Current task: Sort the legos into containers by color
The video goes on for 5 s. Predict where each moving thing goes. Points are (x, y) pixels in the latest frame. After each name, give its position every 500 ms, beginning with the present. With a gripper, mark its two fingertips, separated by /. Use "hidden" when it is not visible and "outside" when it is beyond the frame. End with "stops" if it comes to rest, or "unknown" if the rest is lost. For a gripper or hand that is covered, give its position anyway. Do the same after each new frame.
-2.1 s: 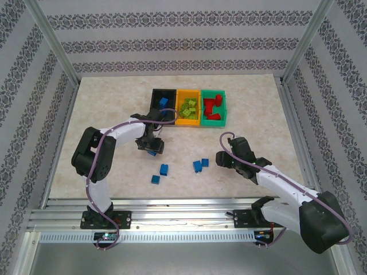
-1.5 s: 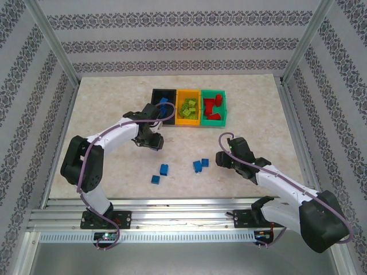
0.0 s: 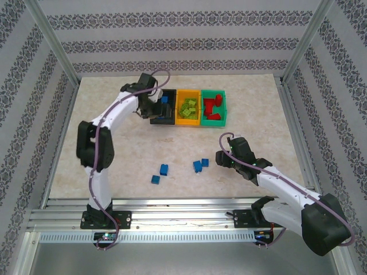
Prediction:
blue lego brick: (164, 170) (164, 170) (164, 170) (164, 170) hidden hidden hidden hidden (169, 112) stops
robot's left gripper: (155, 116)/(167, 115) (151, 143)/(162, 142) (154, 155)/(166, 156) (158, 165)/(169, 169) (157, 171)/(166, 174) (160, 169)/(166, 171) (163, 153)/(169, 154) (159, 110)/(165, 110) (162, 100)/(172, 98) (152, 125)/(162, 123) (145, 152)/(155, 150)

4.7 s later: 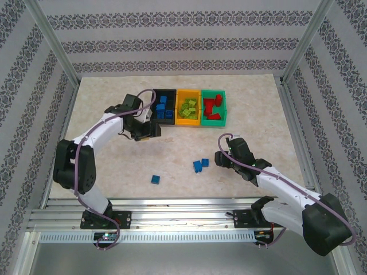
small square blue lego: (155, 179) (155, 179) (155, 179) (155, 179) (155, 180) (161, 160) hidden hidden hidden (169, 107) (169, 107)
robot's left gripper: (149, 137)/(159, 135) (143, 159)/(153, 157) (147, 173)/(158, 172) (149, 177)/(160, 179) (152, 178)/(160, 181) (159, 163)/(165, 165) (153, 114)/(159, 115) (160, 97)/(168, 97) (156, 107)/(167, 106) (148, 128)/(158, 127) (137, 135)/(148, 135)
robot's right gripper: (218, 155)/(229, 155) (218, 154)/(230, 154) (218, 154)/(230, 154) (218, 154)/(230, 154) (218, 154)/(230, 154) (218, 154)/(230, 154) (218, 154)/(230, 154) (218, 154)/(230, 154) (218, 155)/(229, 154) (214, 158)/(225, 157) (200, 158)/(211, 157)

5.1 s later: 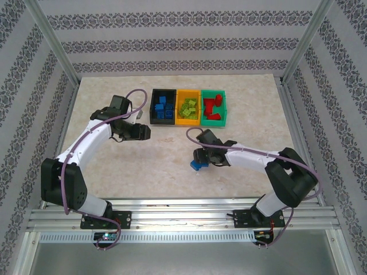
small square blue lego: (205, 163) hidden hidden hidden hidden hidden hidden (168, 102) stops
robot's right gripper: (198, 157)/(209, 155) (204, 163)/(215, 161) (207, 163)/(219, 163) (199, 159)/(211, 159) (192, 156)/(203, 155) (195, 156)/(201, 155) (164, 115)/(170, 114) (159, 99)/(169, 99) (174, 135)/(184, 132) (192, 164)/(203, 160) (195, 170)/(205, 166)

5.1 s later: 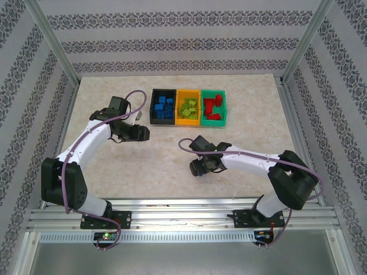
blue lego brick: (200, 170) hidden hidden hidden (161, 107) stops
robot's left gripper: (136, 138)/(147, 137) (137, 138)/(148, 137) (137, 138)/(147, 138) (136, 138)/(147, 138) (136, 138)/(147, 138) (136, 138)/(147, 137) (127, 133)/(141, 131) (105, 142)/(125, 137) (98, 134)/(119, 129) (99, 134)/(119, 130) (105, 128)/(125, 127)
robot's right gripper: (195, 170)/(205, 166) (195, 169)/(202, 166) (175, 136)/(182, 135) (162, 111)/(168, 110) (157, 111)/(165, 110) (169, 118)/(178, 117) (205, 132)/(218, 130) (255, 136)/(276, 143) (254, 134)/(275, 140) (247, 129)/(267, 133) (240, 125)/(260, 126)

